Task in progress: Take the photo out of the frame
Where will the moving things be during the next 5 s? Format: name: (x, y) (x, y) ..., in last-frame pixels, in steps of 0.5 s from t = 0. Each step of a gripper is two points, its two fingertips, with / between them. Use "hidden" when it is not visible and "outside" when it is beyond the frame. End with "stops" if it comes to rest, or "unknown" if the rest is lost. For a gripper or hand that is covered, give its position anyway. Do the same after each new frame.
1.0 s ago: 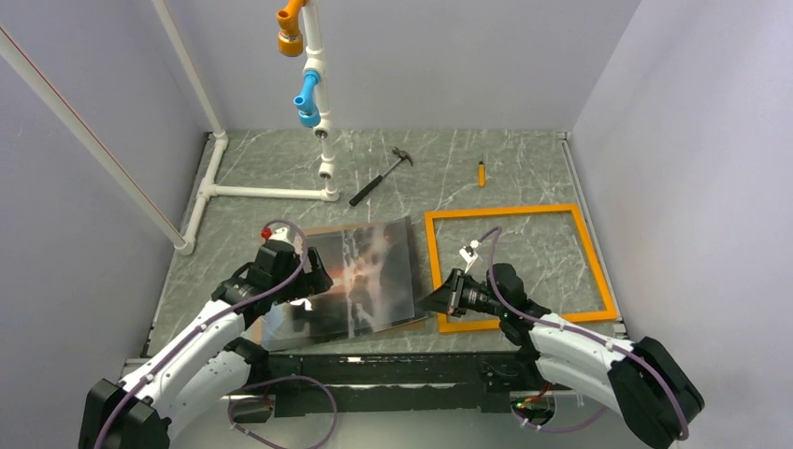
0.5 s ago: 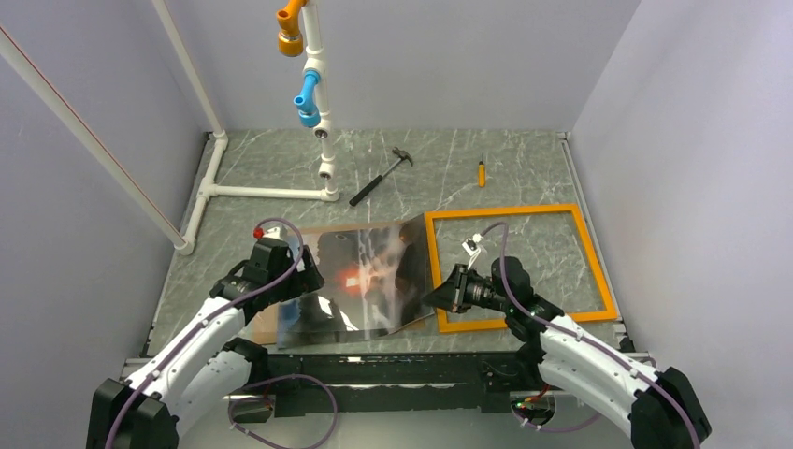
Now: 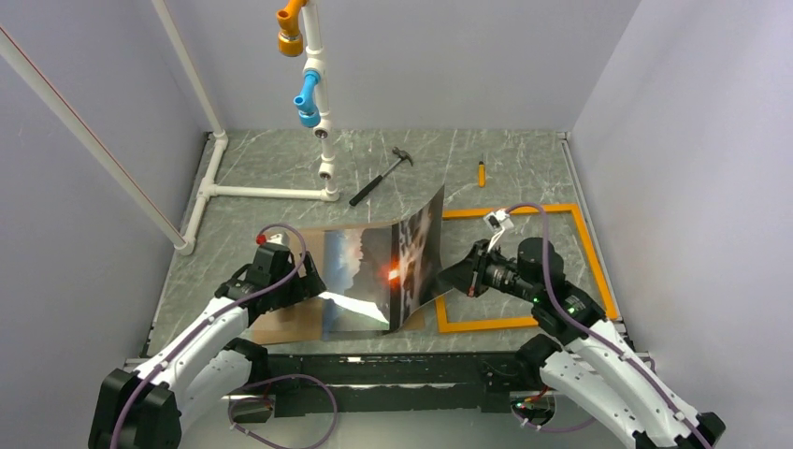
sunset landscape photo: (384, 273) (418, 231) (406, 212) (352, 207) (338, 251) (333, 274) (333, 275) (333, 276) (333, 278) stops
robot's left gripper: (292, 298)/(324, 287) (303, 294)/(332, 281) (287, 267)/(318, 255) (246, 260)/(283, 245) (248, 260)/(286, 246) (227, 269)/(258, 249) (225, 272)/(255, 254) (240, 270)/(267, 249) (252, 277)/(276, 254) (239, 277)/(267, 255) (249, 237)/(286, 227)
robot's right gripper: (439, 273)/(439, 273) (456, 228)/(456, 228) (397, 199)/(398, 199) (356, 184)/(356, 184) (394, 253)/(395, 253) (408, 283)/(409, 283) (411, 285)/(412, 285) (413, 286)/(413, 286) (408, 291)/(408, 292) (411, 299)/(419, 299) (427, 270)/(460, 268)

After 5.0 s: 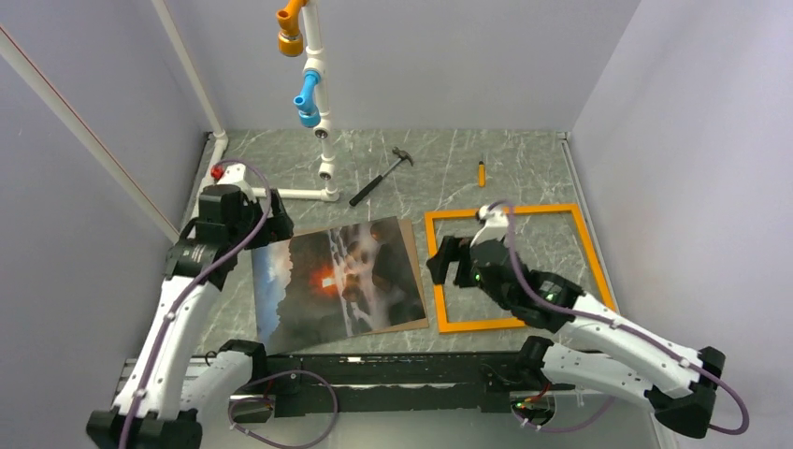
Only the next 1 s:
robot's left gripper: (252, 231)/(290, 222) (242, 181)/(282, 188) (226, 172)/(271, 184)
robot's right gripper: (429, 261)/(463, 259) (503, 184)/(551, 190) (532, 177)/(584, 185)

